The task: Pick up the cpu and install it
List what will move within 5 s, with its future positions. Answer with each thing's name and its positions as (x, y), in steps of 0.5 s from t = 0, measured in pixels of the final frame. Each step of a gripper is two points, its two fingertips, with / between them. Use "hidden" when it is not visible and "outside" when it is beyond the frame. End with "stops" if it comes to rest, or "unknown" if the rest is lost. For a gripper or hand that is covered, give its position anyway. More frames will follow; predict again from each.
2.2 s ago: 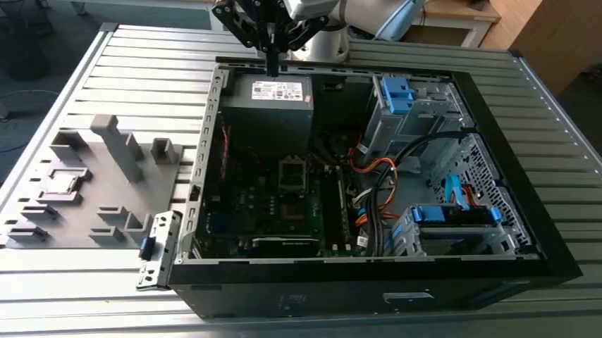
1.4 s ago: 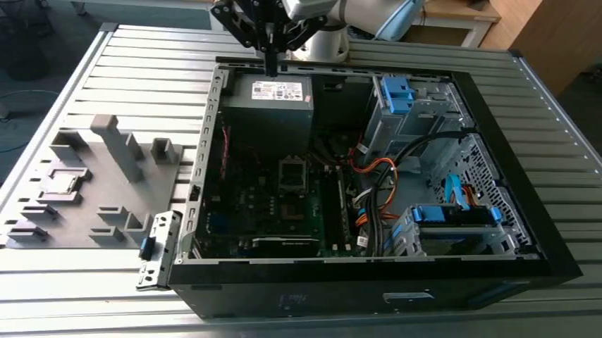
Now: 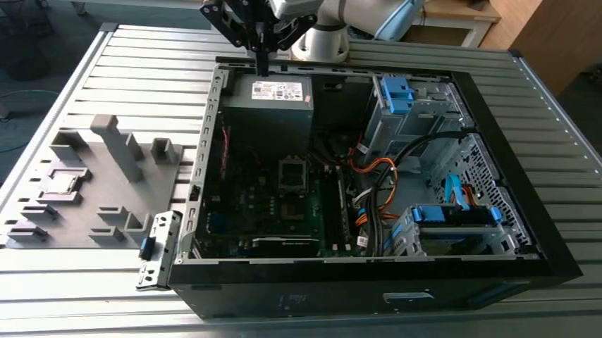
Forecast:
gripper: (264, 72)/(264, 72) (261, 72)/(261, 72) (261, 72)/(261, 72) (259, 72)/(258, 72) (255, 72)/(255, 72) (252, 72)/(252, 72) (249, 71)/(249, 71) (246, 71)/(245, 71) (242, 71)/(242, 71) (238, 71)/(238, 71) (233, 71)/(233, 71)

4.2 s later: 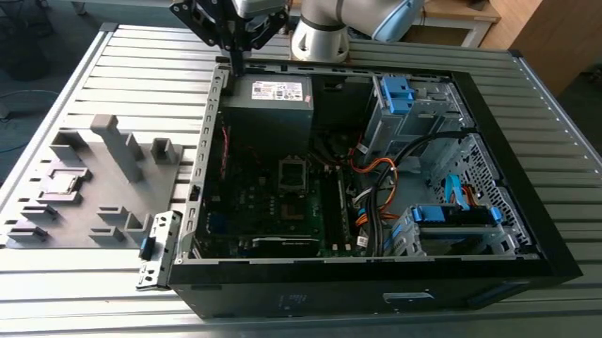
gripper: (241, 71)/(240, 71) (236, 71)/(236, 71) (232, 71)/(231, 71) (227, 71)/(227, 71) (224, 71)/(223, 71) (222, 71)/(222, 70) (222, 70)/(221, 70) (221, 71)/(220, 70) (217, 71)/(216, 70) (211, 70)/(210, 70) (209, 70)/(209, 70)

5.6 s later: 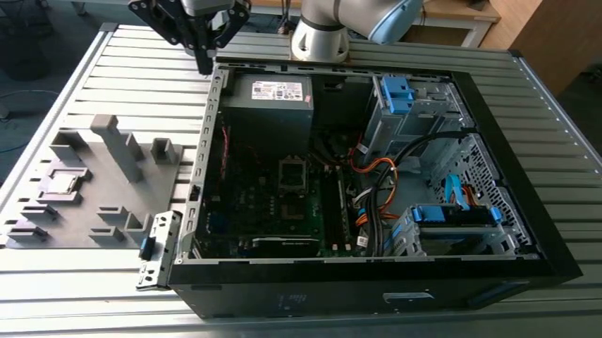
gripper: (209, 70)/(208, 70) (206, 70)/(206, 70) (202, 70)/(202, 70) (198, 70)/(197, 70) (192, 70)/(192, 70) (185, 69)/(184, 69) (177, 69)/(177, 69) (170, 69)/(169, 69) (163, 69)/(162, 69) (155, 69)/(154, 69) (145, 70)/(145, 70)

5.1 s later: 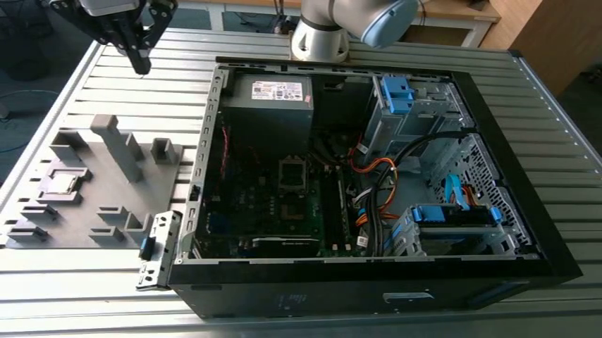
gripper: (144, 70)/(143, 70) (132, 71)/(131, 71) (121, 71)/(121, 71) (111, 71)/(111, 71) (101, 72)/(101, 72) (92, 74)/(91, 74) (84, 75)/(84, 75) (79, 78)/(79, 78) (76, 82)/(75, 82) (75, 86)/(74, 86) (74, 90)/(74, 90)

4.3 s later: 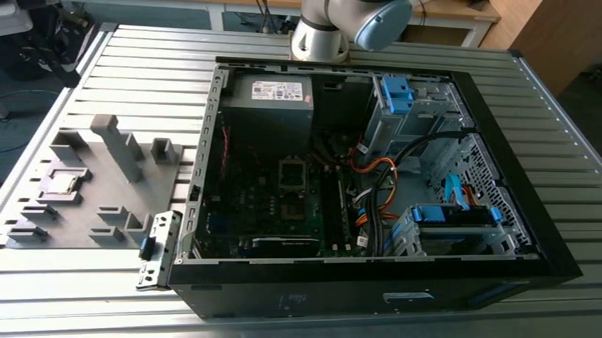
gripper: (75, 85)/(74, 85) (74, 89)/(74, 89) (73, 94)/(73, 94) (72, 99)/(71, 99) (69, 105)/(68, 105) (67, 112)/(66, 112) (67, 116)/(66, 116) (66, 117)/(66, 117) (63, 121)/(62, 121) (61, 128)/(61, 128) (62, 128)/(61, 128)

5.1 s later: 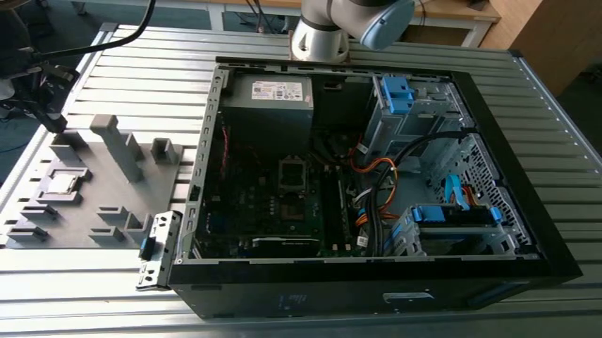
gripper: (62, 128)/(61, 128) (62, 128)/(61, 128) (61, 129)/(60, 129) (54, 129)/(53, 129) (50, 132)/(50, 132) (49, 136)/(49, 136) (49, 139)/(49, 139) (47, 142)/(47, 142) (45, 144)/(44, 144) stops

